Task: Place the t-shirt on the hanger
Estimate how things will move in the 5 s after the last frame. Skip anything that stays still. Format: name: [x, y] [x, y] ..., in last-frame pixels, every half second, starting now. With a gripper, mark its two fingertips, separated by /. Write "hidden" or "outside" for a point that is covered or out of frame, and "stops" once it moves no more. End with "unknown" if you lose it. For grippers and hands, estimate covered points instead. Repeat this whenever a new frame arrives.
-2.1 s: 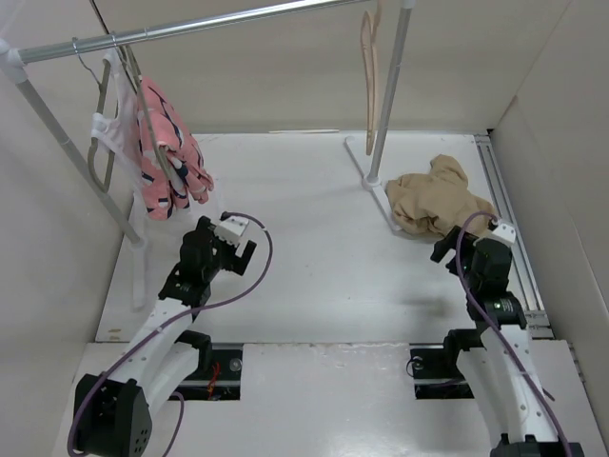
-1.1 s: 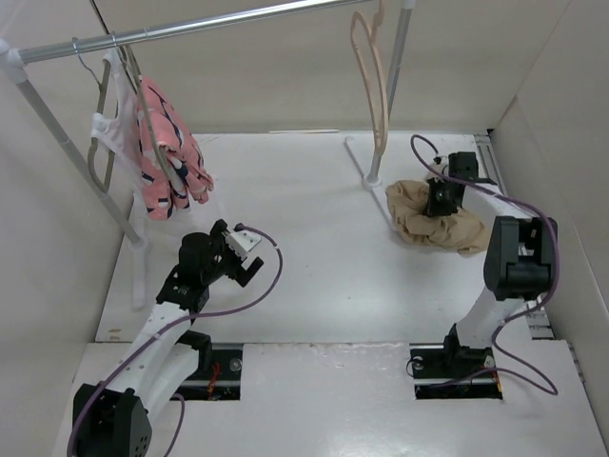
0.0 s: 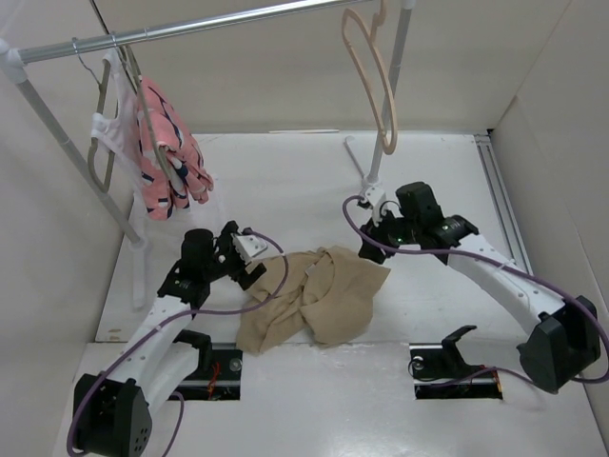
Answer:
tan t-shirt: [313, 297] [313, 297] [301, 279] [282, 256] [281, 272] [285, 266] [287, 262] [288, 269] [286, 283] [282, 286] [278, 288]
robot's left gripper: [245, 238]/[264, 267] [249, 243]/[266, 272] [250, 245]/[265, 273] [257, 228]/[275, 260] [265, 231]/[280, 262] [278, 223]/[290, 255] [291, 240]/[292, 271] [287, 244]/[287, 246] [270, 258]/[270, 261] [265, 271]/[265, 274] [266, 264]/[266, 267]
robot's right gripper: [358, 255]/[366, 242] [331, 256]/[340, 247] [318, 235]/[318, 235] [298, 174]/[298, 174] [297, 204]/[297, 204] [297, 188]/[297, 188] [289, 175]/[289, 175] [306, 187]/[306, 187] [368, 262]/[374, 259] [322, 270]/[329, 253] [311, 283]/[312, 265]

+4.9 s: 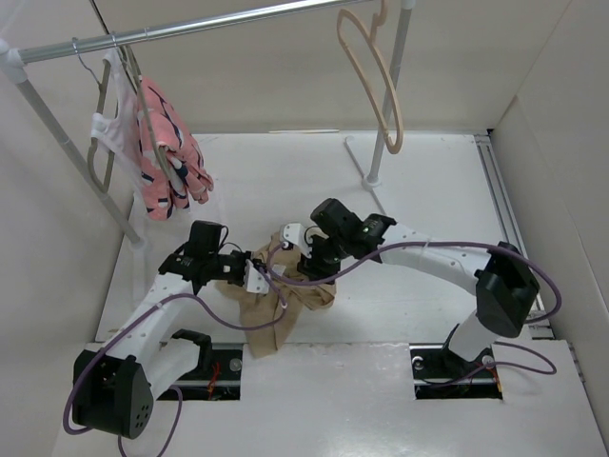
tan t-shirt: [278, 288] [278, 288] [289, 267] [291, 256] [285, 262] [284, 265] [283, 268] [275, 282] stops
beige plastic hanger: [373, 72] [373, 72] [373, 72] [373, 72] [373, 72] [373, 72] [373, 72] [373, 72] [373, 72] [367, 66] [349, 58]
robot's left gripper: [266, 265]/[266, 268] [268, 249]/[268, 276] [273, 230]/[278, 267] [282, 231]/[285, 266] [273, 215]/[286, 249] [284, 228]/[293, 255] [280, 238]/[280, 240] [280, 252]/[280, 254] [280, 248]/[280, 250] stops
robot's right gripper: [311, 282]/[312, 264] [311, 271]/[311, 271] [307, 192]/[307, 192] [307, 147]/[307, 147] [288, 156]/[288, 156] [276, 160]/[276, 160] [325, 188]/[325, 188] [315, 215]/[333, 189] [349, 93]/[383, 64] [362, 87]/[378, 77] [379, 86]/[381, 85]

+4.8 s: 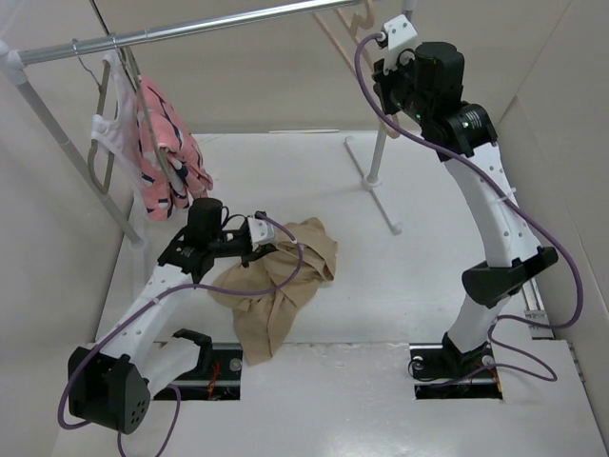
beige plastic hanger: [358, 56] [334, 62] [350, 194] [377, 251] [368, 253] [358, 245] [356, 248] [358, 250] [350, 252] [346, 257] [337, 260]
robot's left gripper: [280, 245]/[280, 247] [280, 241]/[281, 243] [279, 234]/[280, 236] [278, 231]/[279, 232] [280, 233]/[281, 235] [280, 239]/[280, 240] [279, 238]/[279, 240] [279, 233]/[279, 235] [281, 234]/[281, 237] [274, 229]/[274, 232] [276, 239]/[276, 241]
robot's right gripper: [376, 85]/[378, 84] [364, 95]/[366, 94] [383, 215]/[384, 213] [410, 268]/[411, 266] [402, 276]/[403, 274] [392, 255]/[393, 253] [394, 251]/[395, 250] [391, 263]/[392, 261] [383, 267]/[383, 265] [381, 278]/[381, 276] [370, 277]/[370, 275]

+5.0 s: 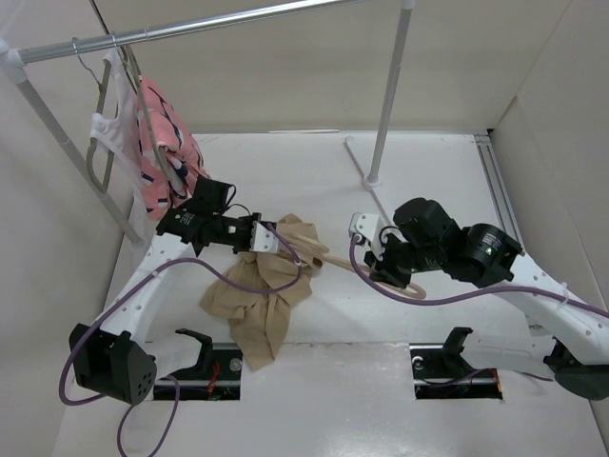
tan t-shirt: [264, 286] [263, 287] [256, 291] [255, 291] [257, 296] stops
beige plastic hanger: [336, 260] [330, 267] [337, 264] [335, 257] [330, 258] [326, 265] [328, 250] [325, 248] [324, 253] [323, 261] [318, 266]
robot's left gripper: [276, 239]/[275, 242] [277, 231]/[277, 234] [273, 220]/[272, 222] [284, 226]/[284, 228] [288, 238]/[286, 244] [284, 247]/[283, 249] [289, 235]/[288, 243] [287, 230]/[286, 241] [285, 224]/[284, 240] [288, 237]/[285, 253] [291, 256]/[290, 260]
robot's right gripper: [369, 277]/[369, 275] [364, 284]/[364, 282] [370, 281]/[371, 279] [367, 267]/[367, 265] [359, 261]/[359, 259] [360, 268]/[360, 266] [357, 261]/[357, 259] [354, 260]/[355, 258] [351, 264]/[351, 262] [351, 268]/[352, 267] [347, 271]/[348, 269]

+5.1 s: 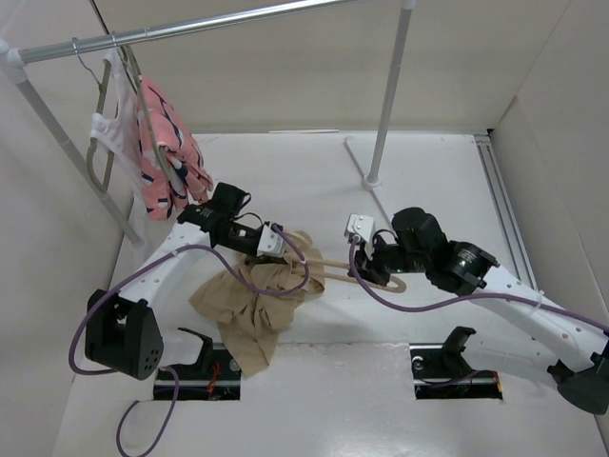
tan t-shirt: [258, 298] [255, 297] [255, 295] [255, 295] [256, 294] [267, 272] [274, 263] stops
beige plastic hanger: [317, 267] [305, 273] [301, 286] [303, 283] [306, 270] [306, 231] [307, 225] [305, 229] [303, 234] [302, 233] [303, 242]
robot's left gripper: [290, 258]/[289, 262] [279, 259]/[278, 262] [274, 263]/[272, 266] [274, 262]/[272, 266] [277, 256]/[275, 259] [276, 223]/[276, 227] [279, 209]/[280, 213] [272, 217]/[272, 221] [280, 230]/[280, 234] [284, 230]/[284, 234] [282, 225]/[282, 229]
robot's right gripper: [346, 272]/[346, 271] [337, 253]/[346, 215] [318, 277]/[327, 259] [307, 272]/[312, 261] [321, 264]/[321, 264] [377, 234]/[377, 234] [397, 224]/[397, 224] [370, 218]/[370, 218] [339, 221]/[349, 201] [324, 246]/[330, 229] [326, 240]/[326, 240]

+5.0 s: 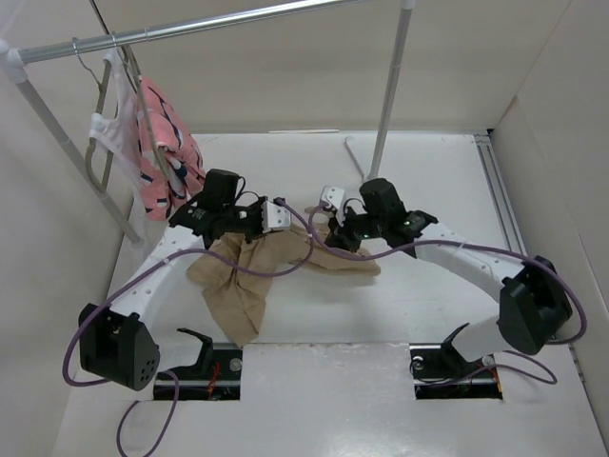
tan t-shirt: [271, 264] [315, 245] [340, 224] [346, 230] [348, 239] [348, 241] [350, 242] [354, 240] [357, 235] [357, 233] [352, 238]
beige plastic hanger: [303, 243] [349, 227] [359, 206] [350, 209] [359, 218] [364, 221] [366, 224] [373, 216] [376, 211] [373, 206] [364, 208]
robot's left gripper: [282, 225]/[282, 229] [277, 195]/[282, 230] [278, 171]/[289, 210] [297, 219]/[299, 258] [295, 225]/[295, 227] [286, 169]/[287, 171] [282, 169]/[284, 171] [277, 169]/[279, 171] [279, 180]/[281, 183] [273, 166]/[289, 199] [276, 181]/[292, 211]
robot's right gripper: [326, 240]/[326, 240] [367, 229]/[368, 229] [376, 209]/[377, 208] [370, 208]/[370, 208] [370, 216]/[370, 216] [385, 229]/[385, 229] [387, 228]/[387, 227] [393, 220]/[393, 219] [398, 215]/[398, 215] [390, 204]/[391, 203] [379, 210]/[380, 209]

